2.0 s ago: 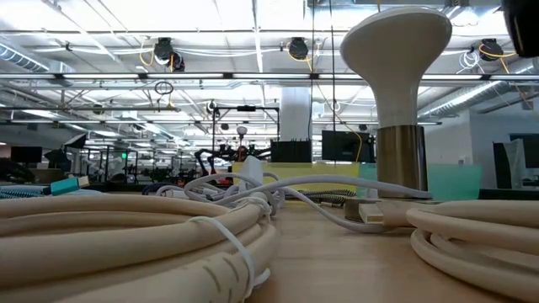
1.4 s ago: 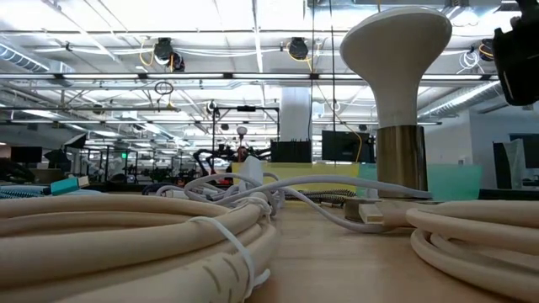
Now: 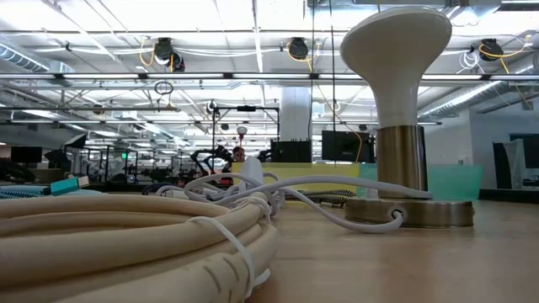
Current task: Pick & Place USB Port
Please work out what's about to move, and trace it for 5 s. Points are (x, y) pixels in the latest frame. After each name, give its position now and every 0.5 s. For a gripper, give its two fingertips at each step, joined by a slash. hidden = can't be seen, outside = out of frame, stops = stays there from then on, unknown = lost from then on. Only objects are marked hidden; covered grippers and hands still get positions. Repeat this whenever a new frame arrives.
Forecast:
beige coiled cable: hidden (300, 70) (283, 138) (271, 153) (278, 157) (275, 156) hidden hidden hidden hidden hidden
robot's left gripper: outside outside outside outside outside outside (135, 4)/(135, 4) (48, 120)/(39, 119) (118, 56)/(109, 33) outside (191, 73)/(194, 67)
robot's right gripper: outside (326, 52)/(326, 52) (299, 121)/(300, 121) (290, 143)/(291, 143) (299, 146)/(300, 146) (291, 143)/(297, 145) (278, 73)/(287, 83) outside/(319, 3) outside outside outside

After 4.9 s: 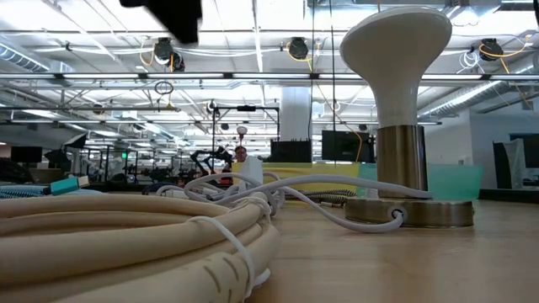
dark blue coiled cable: (165, 190) (165, 190) (165, 190) (165, 190) (168, 188) (212, 162) (323, 76) (352, 56) (311, 3) (293, 7) (304, 31)
robot's left gripper: (189, 43)/(191, 25) (202, 136)/(208, 141) (194, 165)/(203, 167) (188, 170)/(206, 171) (182, 195)/(201, 198) (236, 163)/(236, 163) (336, 82)/(337, 81) (343, 65)/(344, 64) outside outside outside

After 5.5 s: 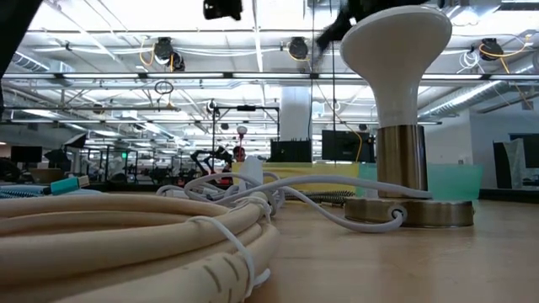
dark blue coiled cable: (315, 56) (381, 107) (433, 150) (428, 160) hidden hidden hidden hidden hidden hidden hidden
robot's left gripper: (231, 13)/(231, 6) (205, 2)/outside (197, 13)/(197, 8) (196, 14)/(196, 8) (196, 13)/(196, 8) (197, 15)/(197, 10) (197, 13)/(197, 7) (195, 11)/(195, 6) (196, 1)/outside outside outside
robot's right gripper: (316, 44)/(317, 44) (387, 120)/(387, 120) (414, 147)/(414, 147) (413, 158)/(413, 158) (404, 153)/(399, 147) (383, 123)/(384, 116) (328, 20)/(334, 31) (324, 82)/(338, 96) (295, 126)/(312, 137) (288, 158)/(306, 166) (286, 170)/(304, 177)

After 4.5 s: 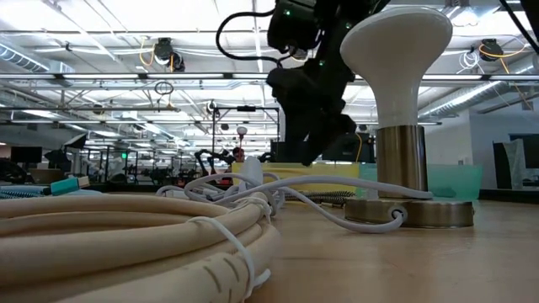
black-and-white braided cable: (322, 199) (322, 199) (322, 194) (335, 184) (368, 163) (397, 149) (410, 160) hidden hidden hidden hidden
robot's left gripper: outside outside outside outside outside outside outside outside outside (183, 47)/(183, 40) (233, 127)/(239, 114)
robot's right gripper: (288, 158)/(306, 166) (286, 170)/(304, 177) (297, 202)/(309, 204) (298, 127)/(299, 128) (387, 105)/(387, 105) (403, 154)/(402, 153) (409, 164)/(407, 157) (384, 118)/(384, 105) outside/(354, 3) outside outside

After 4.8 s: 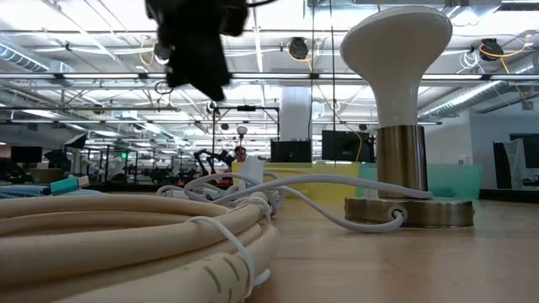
small white cable: (221, 197) (221, 197) (221, 197) (220, 196) (222, 173) (240, 66) (251, 3) hidden hidden hidden hidden
robot's left gripper: (219, 98)/(223, 83) (213, 157)/(217, 156) (201, 172)/(205, 170) (202, 183)/(206, 180) (205, 196)/(207, 195) (226, 134)/(227, 133) outside outside outside outside outside

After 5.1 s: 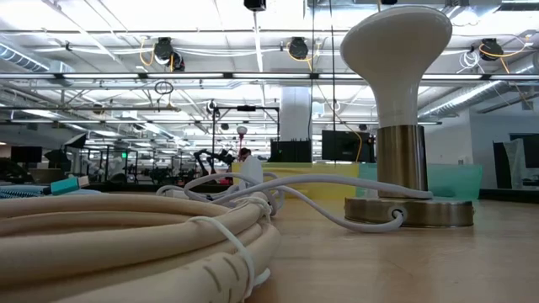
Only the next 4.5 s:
small white cable: hidden hidden (392, 111) hidden (409, 149) hidden hidden hidden hidden hidden
robot's left gripper: outside outside outside outside outside (196, 1)/outside (166, 87)/(164, 78) (172, 178)/(169, 172) (199, 179)/(198, 170) (186, 225)/(187, 226)
robot's right gripper: outside (368, 35)/(369, 36) (385, 118)/(385, 118) (392, 141)/(391, 141) (401, 142)/(399, 136) (392, 139)/(391, 130) (307, 19)/(316, 35) outside outside outside

